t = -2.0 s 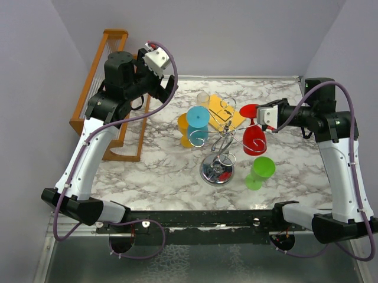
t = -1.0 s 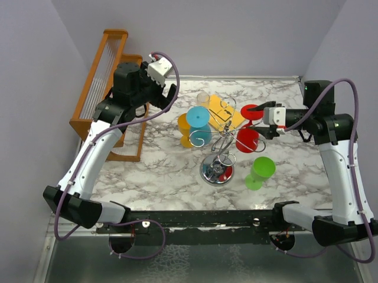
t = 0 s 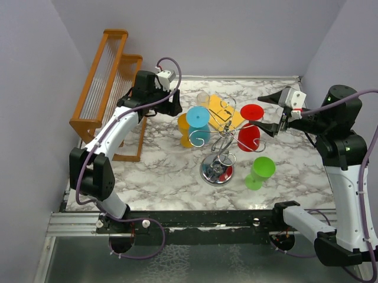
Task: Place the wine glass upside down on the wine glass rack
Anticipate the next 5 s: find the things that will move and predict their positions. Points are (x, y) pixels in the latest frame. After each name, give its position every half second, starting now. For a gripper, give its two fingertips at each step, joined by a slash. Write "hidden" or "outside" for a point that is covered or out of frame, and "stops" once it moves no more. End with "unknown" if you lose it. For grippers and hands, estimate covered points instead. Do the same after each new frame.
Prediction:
yellow wine glass: (187, 129) (187, 129) (181, 115) (171, 93) (170, 55) (194, 43) (209, 40) (214, 42) (221, 46) (232, 60) (243, 75)
robot's left gripper: (169, 105)/(182, 110) (178, 114)/(186, 117) (181, 115)/(182, 115) (168, 92)/(168, 93) (155, 36)/(156, 36) (176, 27)/(176, 27) (187, 33)/(188, 34) (192, 35)/(192, 35) (190, 44)/(197, 47) (164, 56)/(181, 65) (151, 63)/(169, 73)
robot's right gripper: (250, 120)/(257, 99) (251, 118)/(260, 98) (254, 112)/(268, 91) (256, 101)/(275, 78) (251, 79)/(271, 56) (243, 59)/(259, 48) (235, 54)/(244, 49) (236, 51)/(237, 51) (245, 46)/(246, 46) (270, 39)/(271, 38) (264, 54)/(265, 53)

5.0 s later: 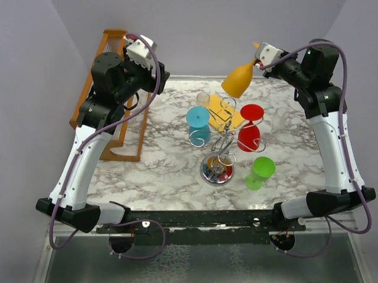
yellow wine glass: (243, 74) (238, 91) (229, 104) (220, 116) (220, 118) (222, 118) (223, 119) (224, 120) (225, 121) (226, 121) (227, 119)
robot's left gripper: (151, 63)/(169, 73) (142, 61)/(161, 71) (140, 60)/(159, 70) (140, 60)/(158, 70) (140, 60)/(158, 70) (140, 60)/(159, 70) (141, 60)/(160, 71) (142, 61)/(160, 72) (144, 63)/(162, 74) stops
robot's right gripper: (265, 54)/(266, 53) (249, 70)/(249, 69) (232, 86)/(231, 84) (222, 94)/(222, 93) (222, 96)/(222, 95) (228, 95)/(228, 93) (232, 96)/(232, 95) (234, 99)/(233, 98) (237, 100)/(236, 99) (239, 99)/(239, 98) (241, 95)/(241, 93)

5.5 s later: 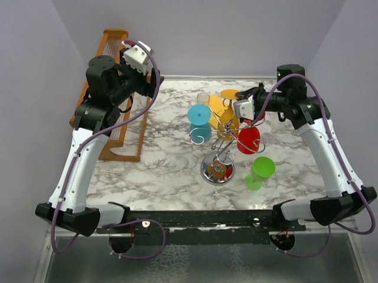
robot's left gripper: (146, 66)/(164, 77) (147, 68)/(164, 79) (148, 69)/(164, 80) (147, 69)/(164, 81) (147, 70)/(164, 82) (148, 72)/(164, 84) (150, 77)/(166, 88) (151, 79)/(167, 89) stops
robot's right gripper: (235, 97)/(235, 95) (233, 99)/(233, 96) (232, 101)/(232, 97) (230, 103)/(229, 99) (228, 107)/(227, 100) (229, 110)/(227, 101) (232, 110)/(231, 96) (252, 95)/(260, 80) (275, 122)/(288, 110) (271, 151)/(283, 143) (269, 160)/(277, 156)

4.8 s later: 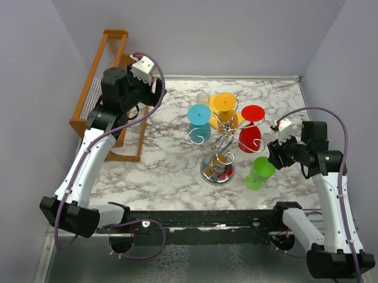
green wine glass: (260, 172) (268, 166) (277, 161) (300, 130) (290, 103) (271, 77) (252, 57) (240, 63) (238, 65) (236, 67) (221, 66)
robot's left gripper: (150, 81)/(166, 90) (150, 81)/(166, 90) (150, 81)/(166, 90) (150, 81)/(167, 90) (151, 80)/(167, 89) (152, 73)/(169, 82) (170, 62)/(185, 70) (198, 62)/(211, 70) (206, 65)/(209, 66) (208, 66)/(208, 66) (191, 59)/(191, 59)
robot's right gripper: (269, 159)/(279, 153) (270, 164)/(274, 161) (285, 153)/(286, 153) (313, 126)/(315, 125) (326, 78)/(327, 77) (295, 51)/(297, 50) (271, 47)/(273, 46) (259, 53)/(260, 52) (257, 54)/(258, 53) (256, 57)/(257, 56) (254, 67)/(264, 55)

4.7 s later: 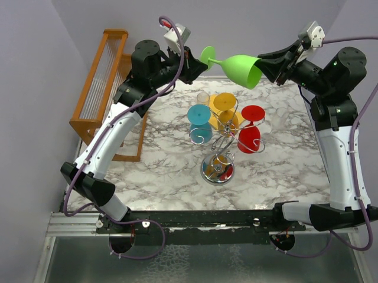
red wine glass: (250, 130) (250, 130) (250, 130) (250, 130) (250, 130) (251, 132) (253, 138) (255, 143) (253, 140) (251, 136) (253, 136)
yellow wine glass: (227, 116) (227, 116) (227, 116) (227, 116) (227, 116) (229, 117) (235, 118) (240, 119) (244, 116) (248, 112) (249, 111)
green wine glass: (235, 68) (211, 65) (194, 82) (186, 110) (183, 130) (180, 142) (177, 144) (174, 145) (173, 140) (173, 135) (175, 125)
blue wine glass: (200, 124) (200, 124) (200, 124) (200, 124) (200, 124) (202, 123) (206, 119) (210, 115) (217, 107) (224, 99) (225, 98)
chrome wine glass rack: (223, 144) (223, 144) (223, 144) (223, 144) (223, 144) (222, 144) (221, 143) (220, 142) (222, 135) (224, 128) (225, 127)
robot's left gripper: (207, 65)/(207, 65) (177, 53)/(178, 54) (162, 65)/(163, 65) (161, 94)/(161, 95) (162, 112)/(162, 113) (161, 115)/(161, 115) (159, 117)/(159, 118) (157, 119)/(157, 120) (156, 120)/(156, 121) (157, 113)/(157, 114) (161, 100)/(161, 101)
robot's right gripper: (255, 60)/(258, 56) (255, 69)/(268, 54) (254, 84)/(266, 66) (244, 108)/(248, 91) (230, 123)/(230, 106) (224, 128)/(223, 118) (222, 129)/(222, 126) (223, 123)/(223, 120) (225, 112)/(225, 109) (226, 107)/(227, 105) (226, 107)/(227, 104)

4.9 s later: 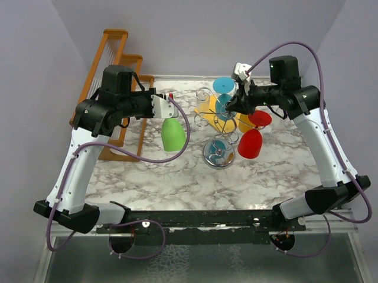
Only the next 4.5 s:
green wine glass: (173, 127) (182, 116) (194, 112) (200, 109) (203, 106) (198, 106) (200, 110) (201, 108) (203, 107) (203, 105)
robot's left gripper: (160, 102)/(160, 103) (178, 91)/(178, 92) (196, 89)/(196, 90) (209, 86)/(209, 86) (203, 84)/(203, 85) (197, 84)/(197, 85) (199, 89)/(199, 90) (199, 90)/(199, 92) (199, 91)/(197, 96) (197, 93)/(195, 101)
robot's right gripper: (226, 107)/(227, 104) (227, 107)/(228, 101) (227, 106)/(230, 96) (227, 106)/(231, 95) (227, 105)/(232, 94) (228, 105)/(232, 94) (227, 106)/(233, 92) (229, 107)/(235, 91) (232, 109)/(239, 93) (235, 108)/(243, 92)

